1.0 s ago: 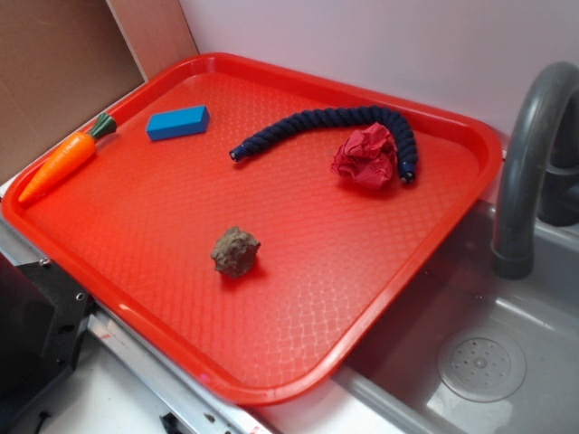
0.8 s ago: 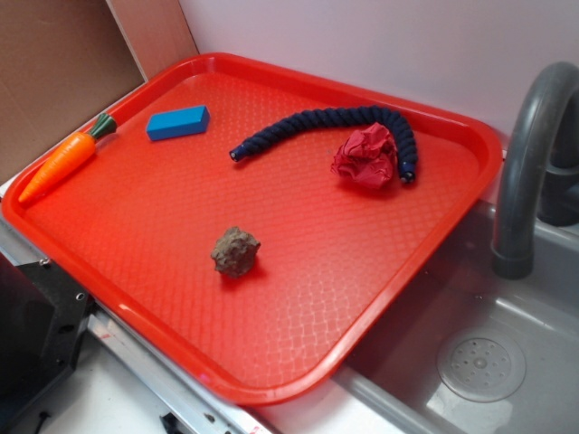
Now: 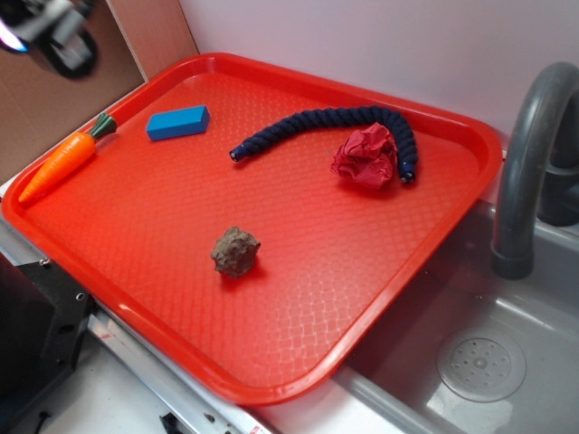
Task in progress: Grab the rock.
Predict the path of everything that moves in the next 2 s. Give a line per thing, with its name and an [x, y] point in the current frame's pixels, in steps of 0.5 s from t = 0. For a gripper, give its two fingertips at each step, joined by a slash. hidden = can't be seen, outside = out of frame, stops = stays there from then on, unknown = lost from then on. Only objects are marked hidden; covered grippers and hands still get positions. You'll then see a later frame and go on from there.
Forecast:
robot's right gripper: [46, 45]/[93, 61] [153, 130]/[198, 152] [195, 190]/[240, 225] [218, 236]/[258, 279] [224, 248]/[254, 279]

